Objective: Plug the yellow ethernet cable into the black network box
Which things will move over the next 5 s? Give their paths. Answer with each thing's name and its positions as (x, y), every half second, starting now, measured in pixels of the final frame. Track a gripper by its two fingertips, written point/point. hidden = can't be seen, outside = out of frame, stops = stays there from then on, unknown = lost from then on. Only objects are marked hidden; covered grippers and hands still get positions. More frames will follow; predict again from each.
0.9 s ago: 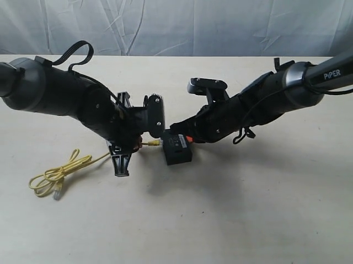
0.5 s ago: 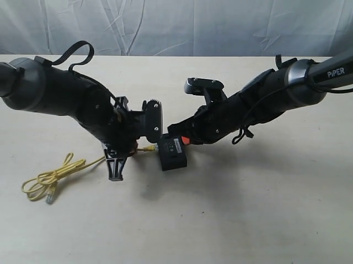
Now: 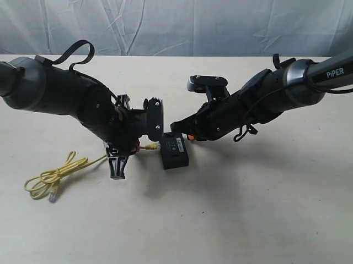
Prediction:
robot's left gripper: (139, 151)/(139, 153) (139, 151)/(139, 153) (140, 143)/(139, 161) (134, 125)/(136, 140) (67, 113)/(67, 114) (1, 62)/(2, 62) outside outside stops
robot's right gripper: (187, 137)/(187, 137) (187, 128)/(187, 128) (185, 128)/(185, 128) (183, 125)/(183, 125) (225, 116)/(225, 116) (332, 114)/(332, 114) outside outside outside outside outside

